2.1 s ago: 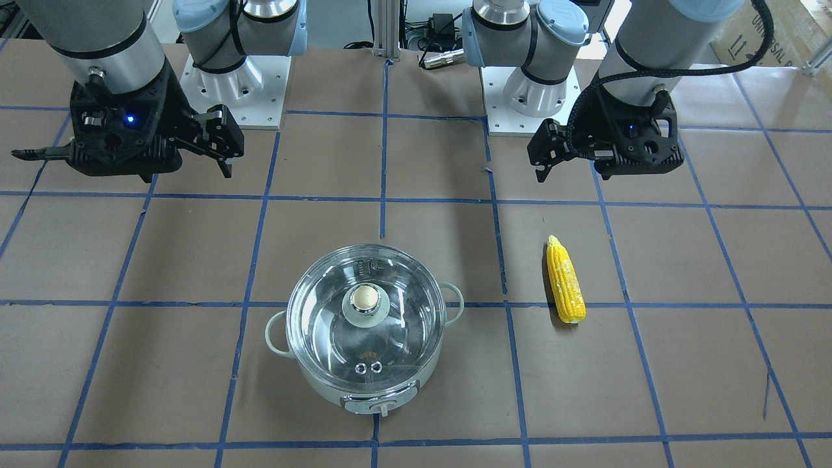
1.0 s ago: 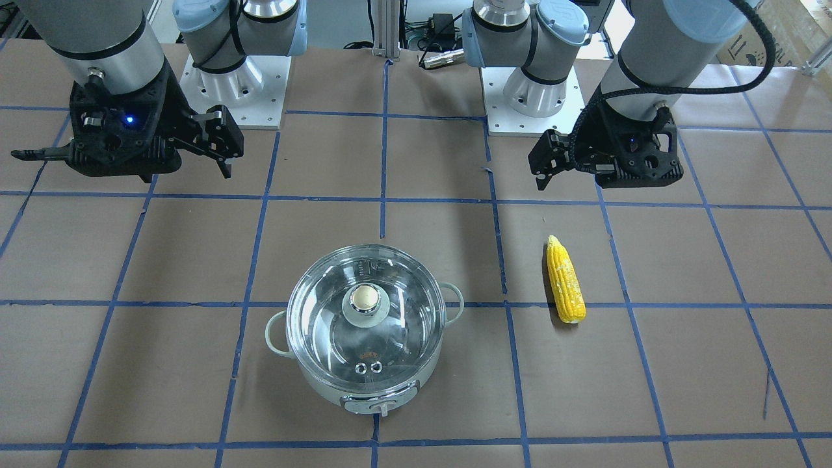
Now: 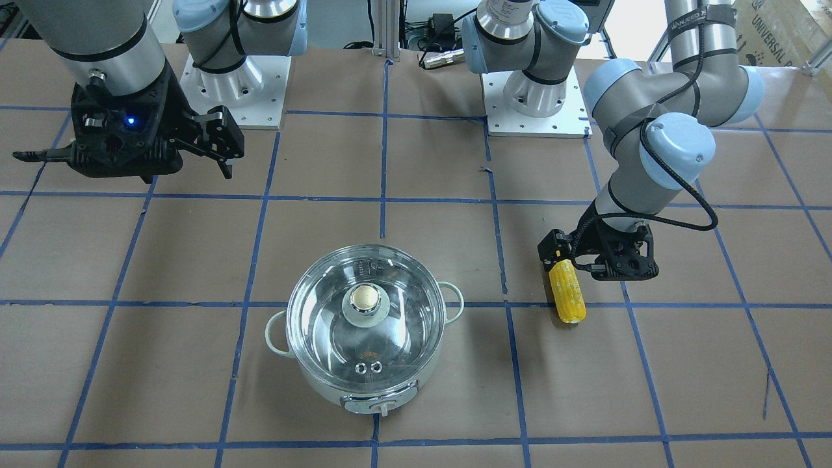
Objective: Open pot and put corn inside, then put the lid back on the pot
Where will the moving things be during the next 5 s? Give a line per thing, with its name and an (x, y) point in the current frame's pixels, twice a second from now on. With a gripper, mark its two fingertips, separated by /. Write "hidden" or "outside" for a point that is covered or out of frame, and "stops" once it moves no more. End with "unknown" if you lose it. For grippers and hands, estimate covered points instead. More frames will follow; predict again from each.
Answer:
glass pot lid with knob: (365, 317) (365, 317) (365, 317) (365, 317) (365, 317) (365, 317) (333, 323) (289, 331) (246, 338) (188, 350) (125, 362)
yellow corn cob: (566, 279) (566, 279) (566, 279) (566, 280) (567, 282) (569, 284) (568, 279) (567, 271) (566, 262) (500, 266) (407, 275)
robot's left gripper: (595, 266)/(548, 267) (592, 268)/(548, 269) (591, 275)/(547, 277) (587, 279)/(544, 281) (585, 283)/(544, 284) (575, 289)/(556, 290) (593, 285)/(584, 286) (606, 276)/(597, 277) (590, 269)/(581, 270) (515, 258)/(505, 260) (407, 265)/(397, 267)
robot's right gripper: (229, 176)/(157, 180) (273, 209)/(202, 214) (364, 272)/(301, 275) (401, 304)/(346, 304) (400, 304)/(345, 302) (397, 304)/(342, 302) (386, 305)/(347, 304) (381, 309)/(348, 308) (297, 315)/(260, 316) (153, 352)/(116, 355) (119, 361)/(84, 363)

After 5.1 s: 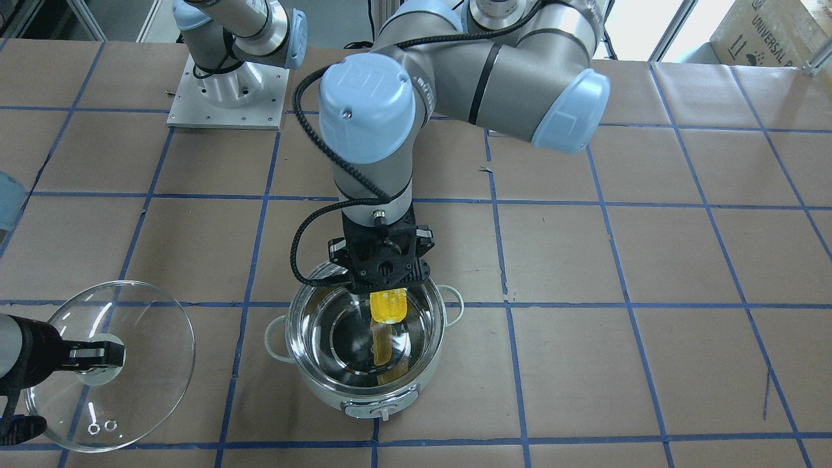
glass pot lid with knob: (110, 365) (110, 365) (110, 365) (110, 366) (118, 366) (199, 348) (279, 330) (353, 313) (360, 315) stops
yellow corn cob: (386, 277) (378, 304) (373, 322) (369, 333) (360, 339) stops
robot's left gripper: (393, 274)/(383, 276) (385, 299)/(376, 300) (379, 323)/(369, 324) (389, 325)/(356, 330) (420, 321)/(360, 331) (540, 304)/(480, 304) (605, 243)/(549, 245) (621, 227)/(564, 230) (622, 206)/(565, 210) stops
robot's right gripper: (119, 361)/(84, 363) (119, 361)/(84, 363) (119, 361)/(85, 363) (120, 361)/(85, 363) (117, 361)/(81, 362) (195, 333)/(157, 335) (322, 304)/(285, 304) (377, 298)/(344, 297) (379, 308)/(347, 306) (385, 313)/(353, 310) (385, 311)/(354, 308)

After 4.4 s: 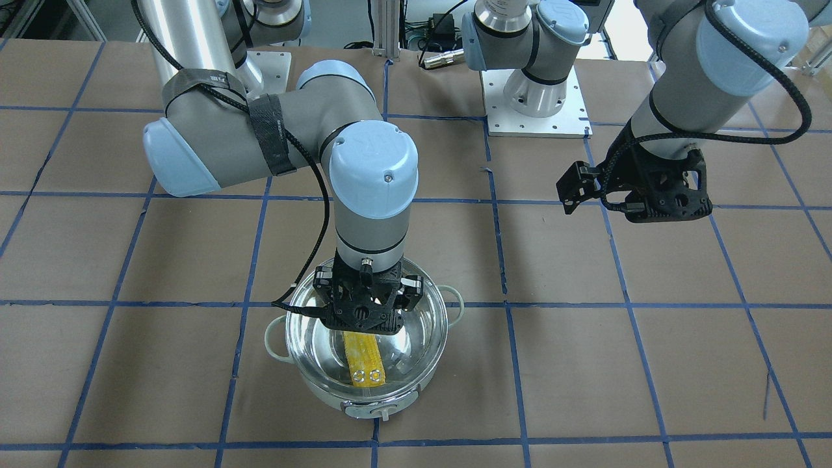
robot's right gripper: (385, 313)/(353, 310) (385, 312)/(354, 309) (382, 309)/(351, 306) (384, 305)/(353, 302) (385, 306)/(353, 303) (385, 307)/(354, 305) (384, 308)/(352, 305) (383, 307)/(352, 304) (383, 307)/(352, 305) (386, 307)/(349, 304) (375, 307)/(320, 305)

